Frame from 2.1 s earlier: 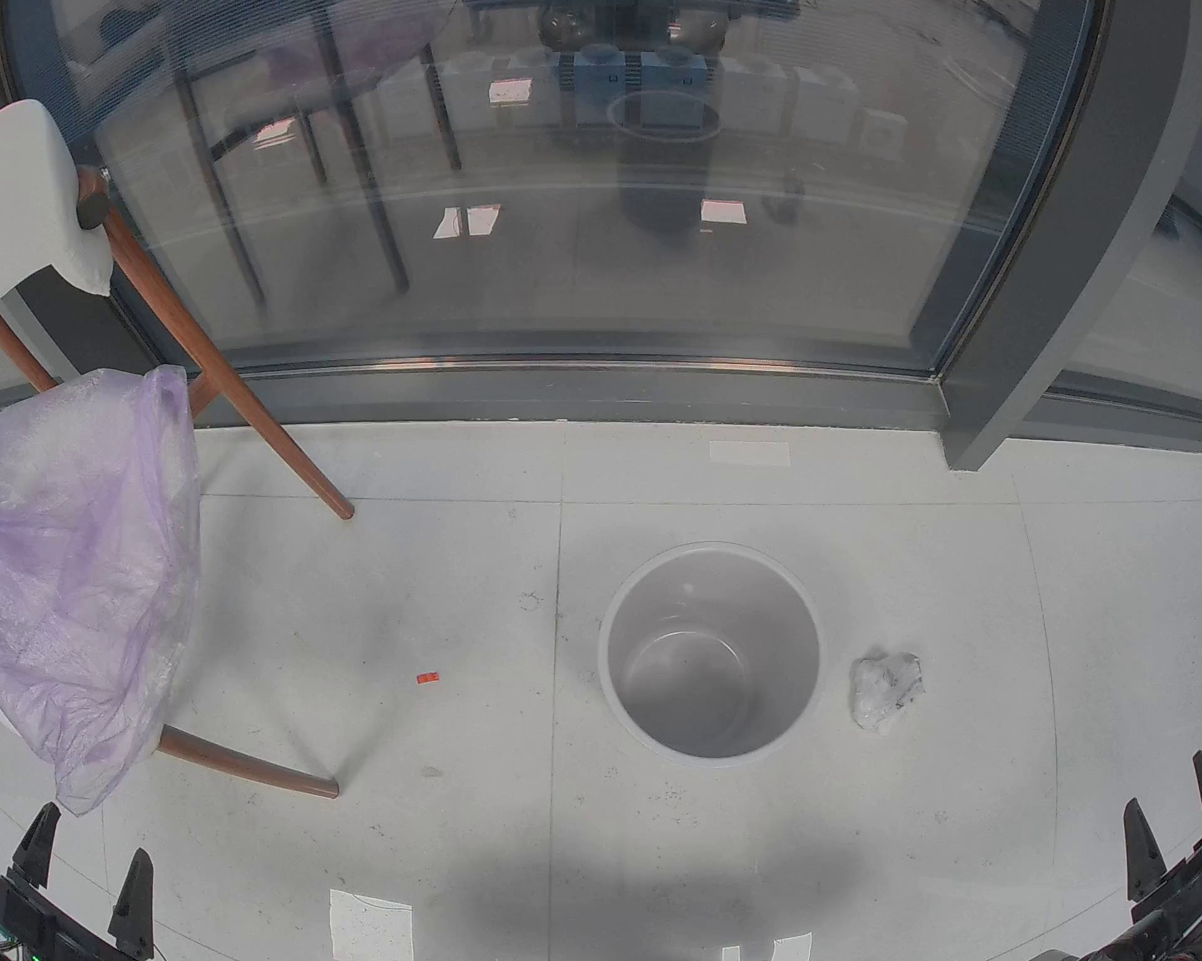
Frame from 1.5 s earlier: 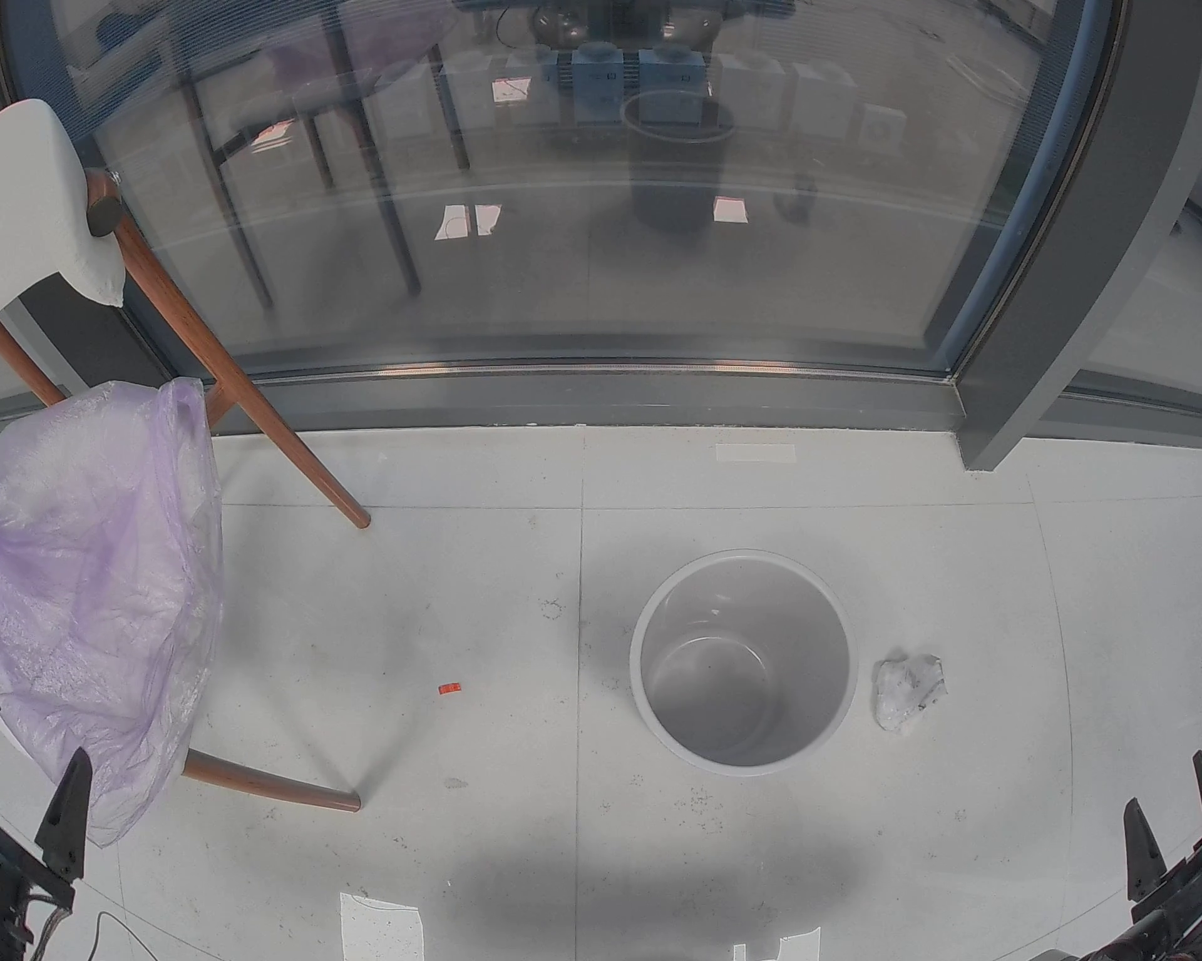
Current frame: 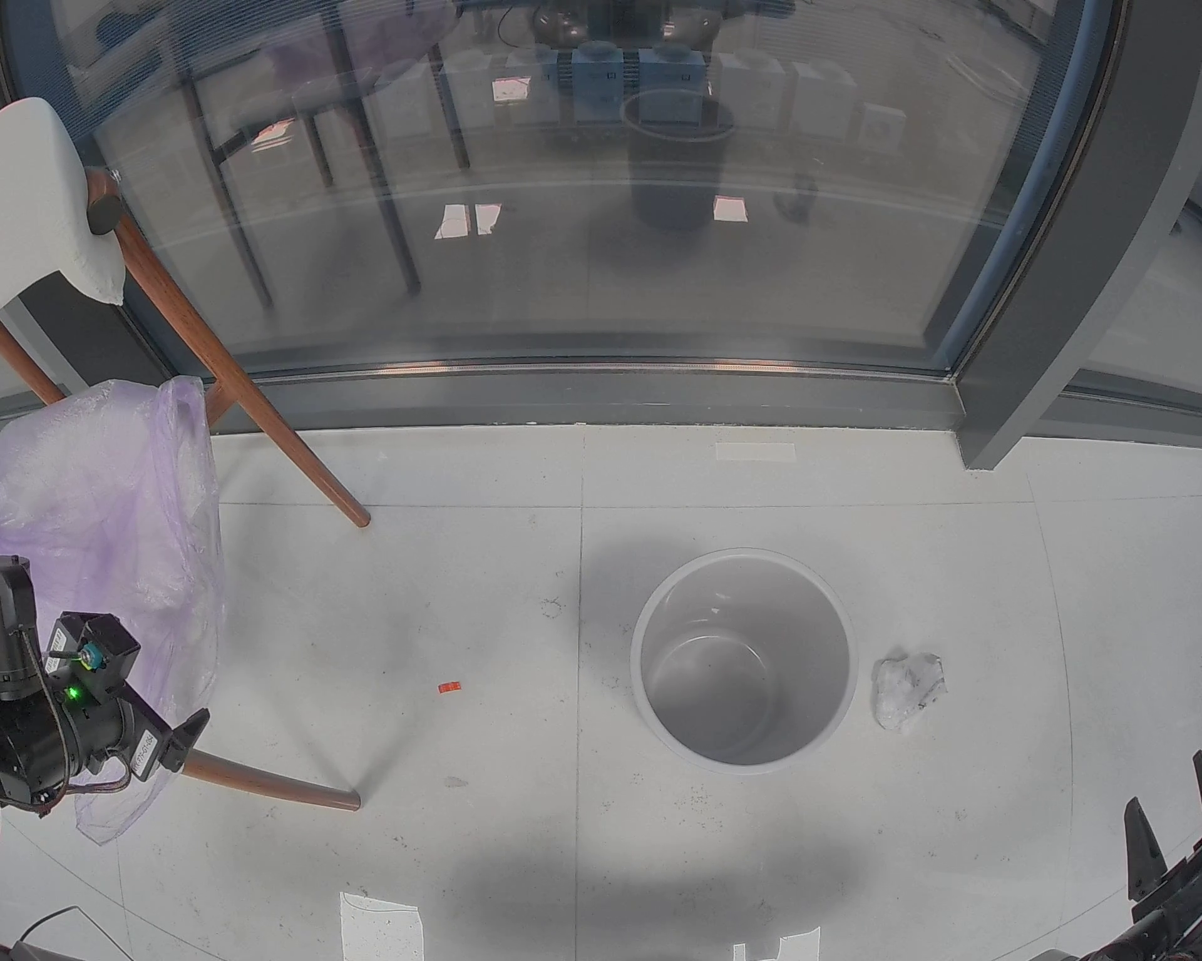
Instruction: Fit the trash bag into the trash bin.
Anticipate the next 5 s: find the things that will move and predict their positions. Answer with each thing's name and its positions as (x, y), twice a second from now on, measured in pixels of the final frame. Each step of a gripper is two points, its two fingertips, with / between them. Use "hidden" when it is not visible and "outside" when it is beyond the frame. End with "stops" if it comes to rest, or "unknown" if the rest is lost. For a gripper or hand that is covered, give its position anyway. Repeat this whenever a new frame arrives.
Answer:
purple trash bag: (107, 587) (104, 586) (148, 579) (205, 570) (292, 563) (533, 614) (677, 619) (709, 588) (630, 608) (637, 606) (647, 635)
crumpled white paper ball: (907, 689) (907, 689) (902, 688) (895, 686) (883, 686) (864, 696) stops
robot's left gripper: (120, 627)/(203, 713) (161, 660)/(171, 670) (151, 608)/(155, 611) (221, 484)/(225, 483) (373, 374)/(377, 373) (647, 476)/(654, 473) (680, 455)/(685, 453) (594, 503)/(599, 501) (542, 558)/(547, 558) (626, 509)/(631, 510) (687, 643)/(692, 646)

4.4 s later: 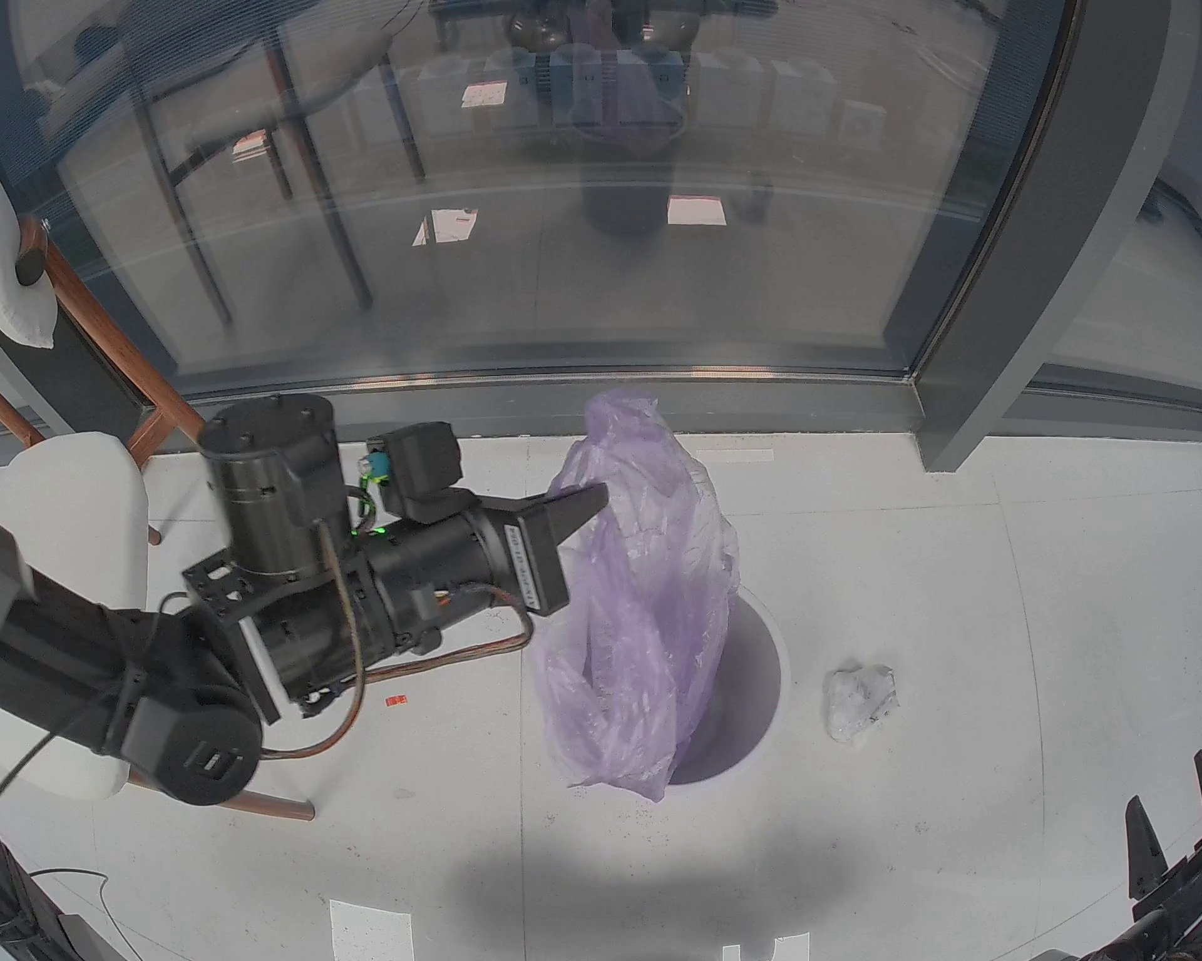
purple trash bag: (635, 601) (645, 629) (655, 658) (669, 678) (680, 679) (683, 679) (702, 669) (709, 681) (713, 698) stops
robot's left gripper: (597, 495)/(602, 496) (688, 631)/(693, 634) (676, 674)/(681, 678) (683, 697)/(687, 701) (701, 724)/(705, 729) (692, 736)/(695, 740) (726, 660)/(731, 665) (659, 667)/(757, 751) (573, 667)/(687, 735) (554, 695)/(664, 765) (554, 730)/(658, 805)
robot's right gripper: (1135, 799)/(1197, 759) (1141, 795)/outside (1143, 694)/(1176, 655) (916, 561)/(968, 576) (665, 577)/(760, 567) (707, 575)/(728, 573) (752, 566)/(756, 566) (790, 558)/(794, 558) (801, 596)/(805, 596) stops

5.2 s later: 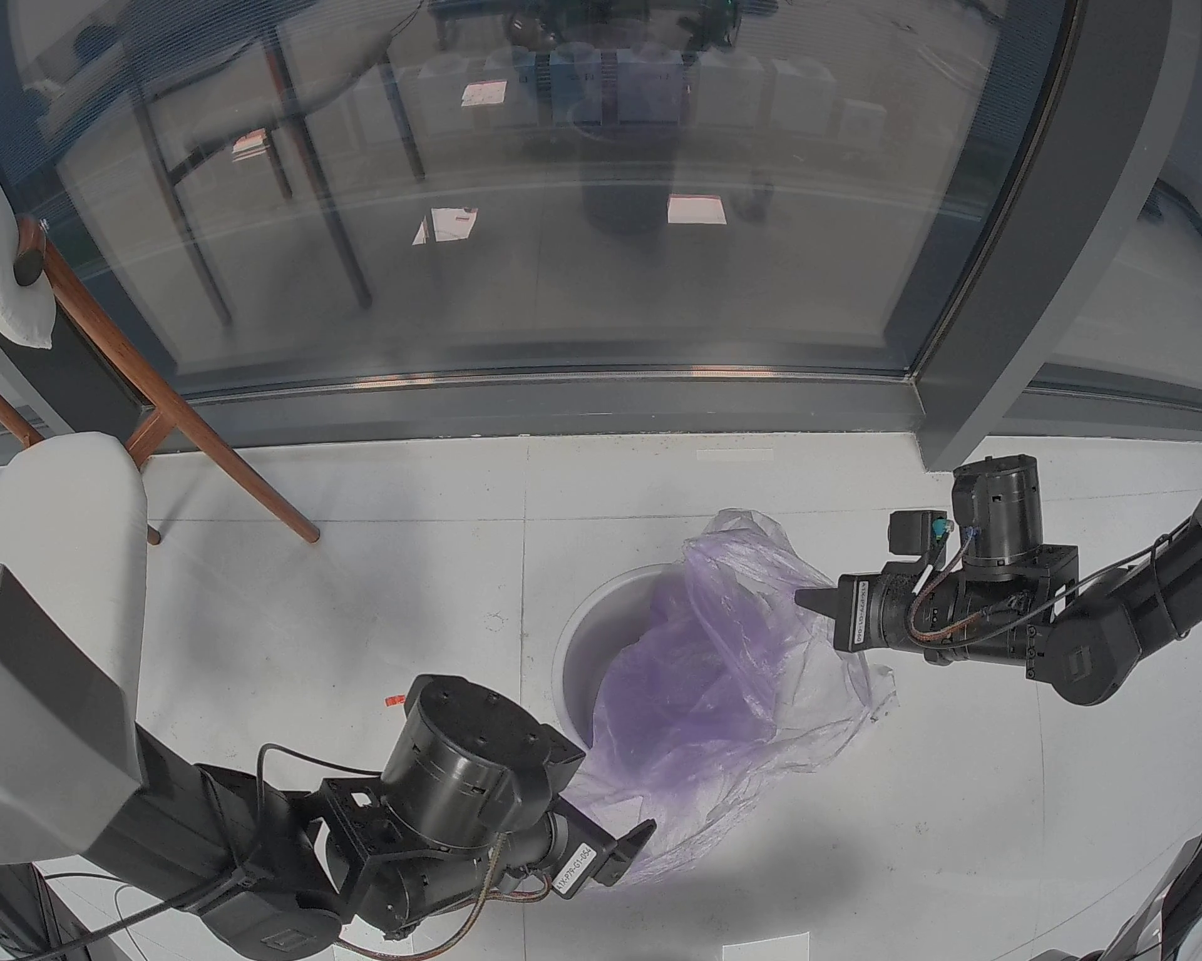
purple trash bag: (712, 702) (710, 702) (708, 712) (705, 729) (701, 738) (698, 735) (702, 678) (688, 641) (675, 604) (672, 614) (672, 649)
robot's left gripper: (544, 748)/(645, 825) (546, 740)/(644, 818) (588, 720)/(593, 723) (549, 708)/(554, 710) (545, 735)/(549, 736) (530, 751)/(534, 752) (547, 603)/(552, 604) (509, 539)/(514, 538) (486, 555)/(491, 555) (487, 603)/(491, 603) (483, 662)/(486, 662)
robot's right gripper: (799, 599)/(803, 599) (798, 600)/(802, 599) (809, 626)/(812, 625) (845, 685)/(848, 684) (834, 712)/(837, 711) (837, 734)/(840, 732) (826, 606)/(829, 606) (823, 543)/(826, 543) (839, 522)/(842, 522) (812, 576)/(815, 576) (826, 633)/(829, 633)

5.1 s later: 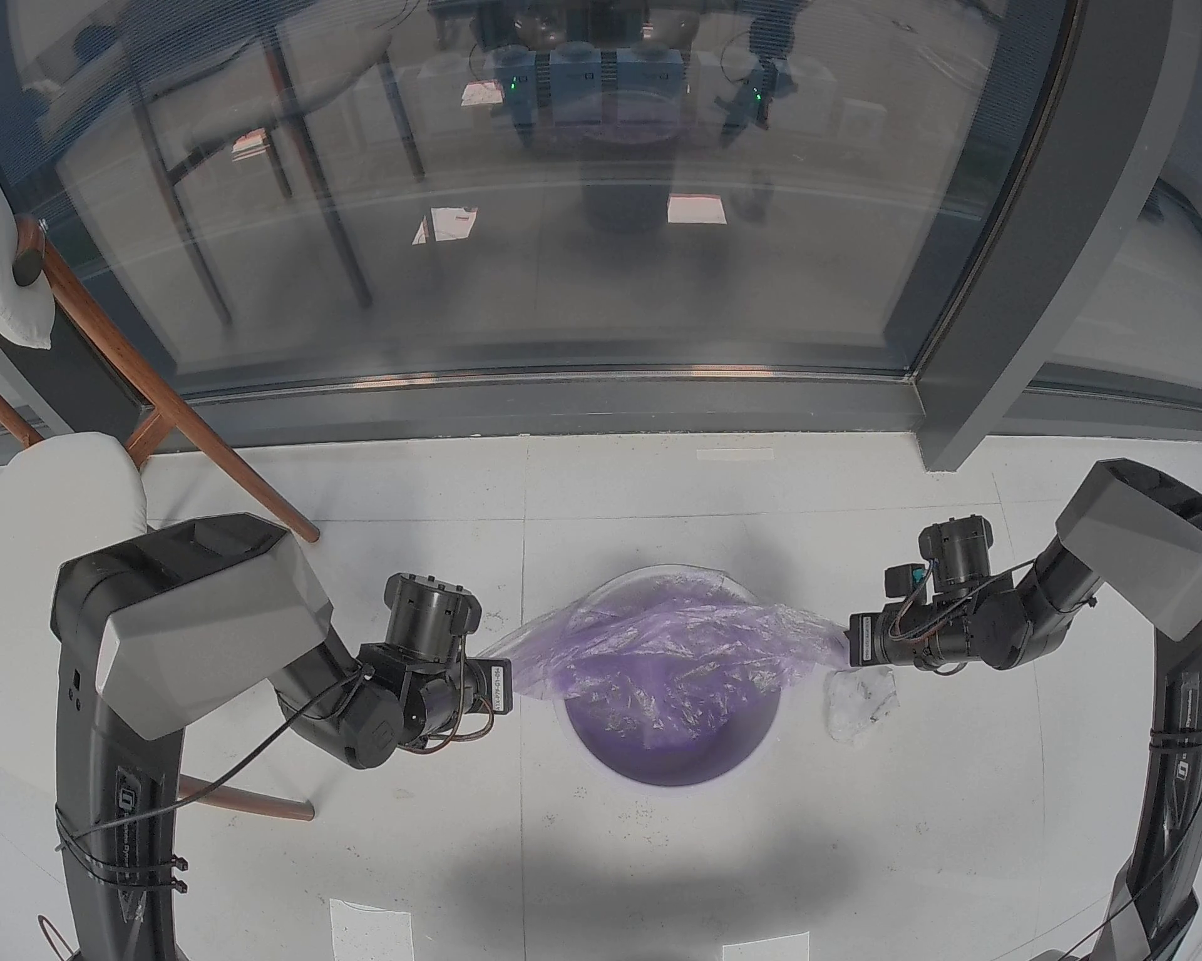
purple trash bag: (672, 657) (675, 660) (675, 658) (673, 654) (659, 657) (654, 659) (650, 661) (659, 667) (666, 673) (665, 679) (663, 685)
robot's left gripper: (480, 673)/(484, 673) (502, 694)/(506, 695) (507, 705)/(514, 706) (459, 725)/(543, 713) (431, 766)/(492, 716) (378, 680)/(407, 598) (368, 578)/(378, 484) (580, 753)/(627, 669) (635, 779)/(692, 705) (646, 765)/(649, 761) (660, 800)/(664, 797)
robot's right gripper: (829, 643)/(832, 643) (832, 643)/(835, 642) (828, 602)/(880, 618) (846, 590)/(895, 648) (740, 556)/(801, 627) (678, 550)/(738, 610) (703, 622)/(707, 625) (742, 747)/(747, 749) (737, 771)/(741, 773) (751, 801)/(757, 803) (740, 694)/(820, 745)

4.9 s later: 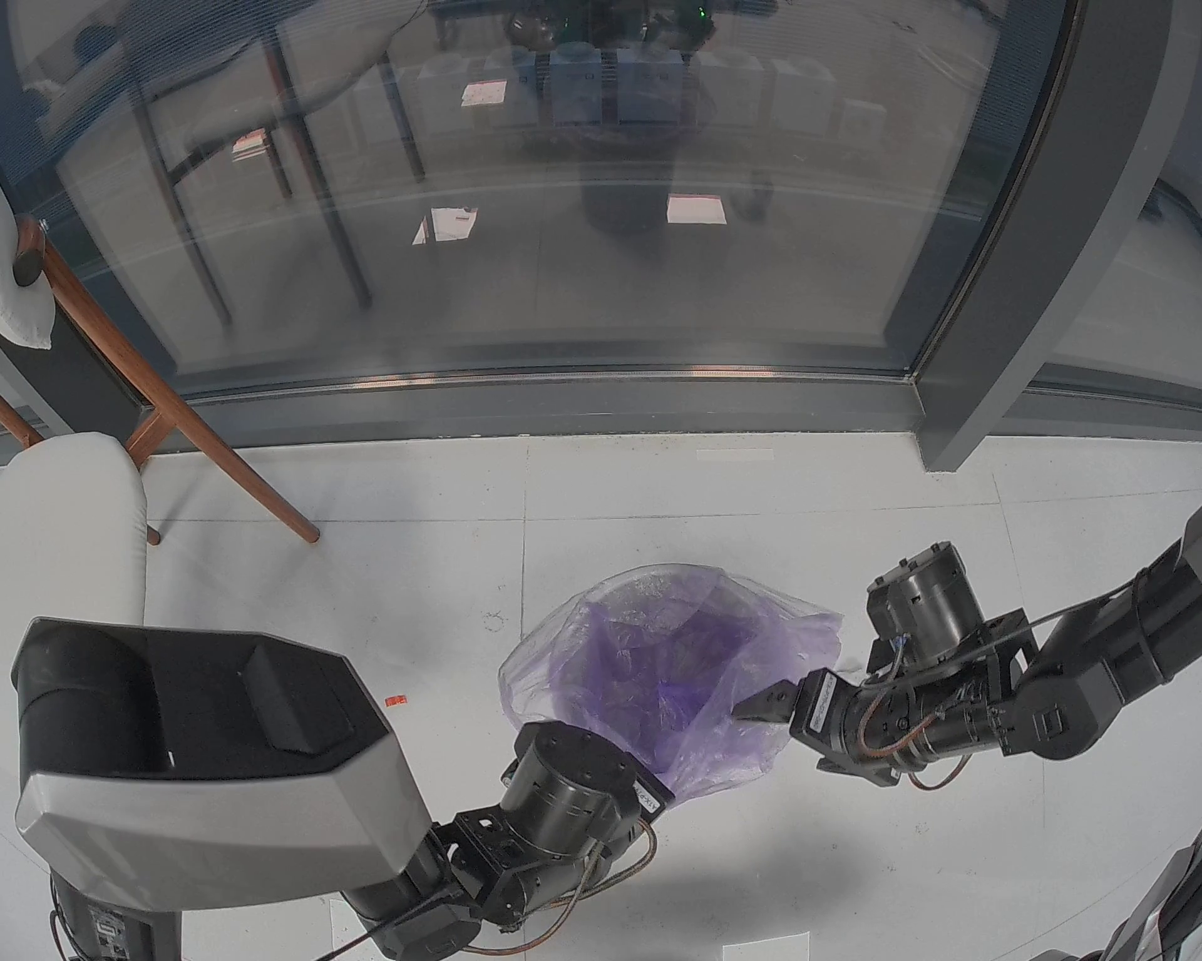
robot's left gripper: (654, 791)/(657, 788) (657, 820)/(660, 817) (614, 841)/(618, 839) (577, 866)/(635, 846) (472, 872)/(552, 831) (462, 863)/(544, 830) (460, 851)/(543, 821) (465, 841)/(551, 819) (447, 789)/(525, 752) (344, 652)/(385, 578) (288, 603)/(311, 521)
robot's right gripper: (737, 719)/(820, 766) (726, 658)/(802, 710) (797, 762)/(801, 763) (811, 786)/(815, 787) (810, 775)/(814, 776) (791, 760)/(810, 762) (784, 758)/(865, 764) (835, 729)/(912, 742) (909, 677)/(976, 688) (894, 692)/(958, 699) (874, 703)/(936, 708)

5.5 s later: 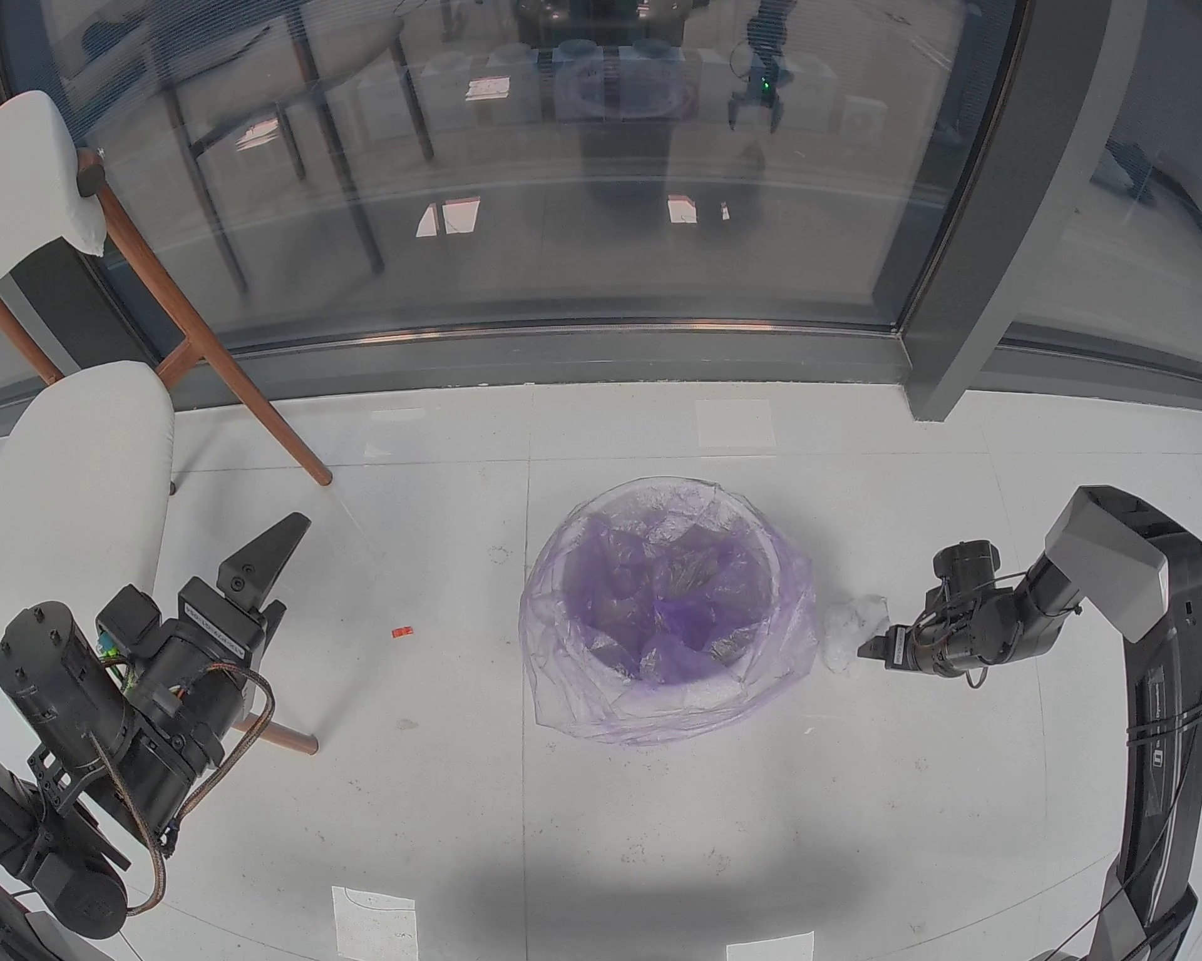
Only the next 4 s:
purple trash bag: (667, 610) (667, 605) (667, 601) (667, 598) (667, 598) (667, 597) (689, 567) stops
crumpled white paper ball: (855, 631) (863, 584) (872, 537) (822, 530) (734, 550) (646, 571) (655, 588) stops
robot's left gripper: (281, 607)/(304, 526) (278, 609)/(300, 528) (279, 603)/(301, 521) (272, 602)/(294, 519) (249, 579)/(266, 493) (239, 571)/(253, 484) (171, 525)/(182, 443) (122, 601)/(142, 560) (113, 778)/(173, 808)
robot's right gripper: (860, 654)/(922, 662) (855, 615)/(890, 621) (876, 587)/(880, 588) (887, 421)/(892, 424) (714, 463)/(720, 466) (676, 481)/(746, 517) (828, 372)/(903, 436) (1110, 420)/(1159, 470) (1172, 688)/outside

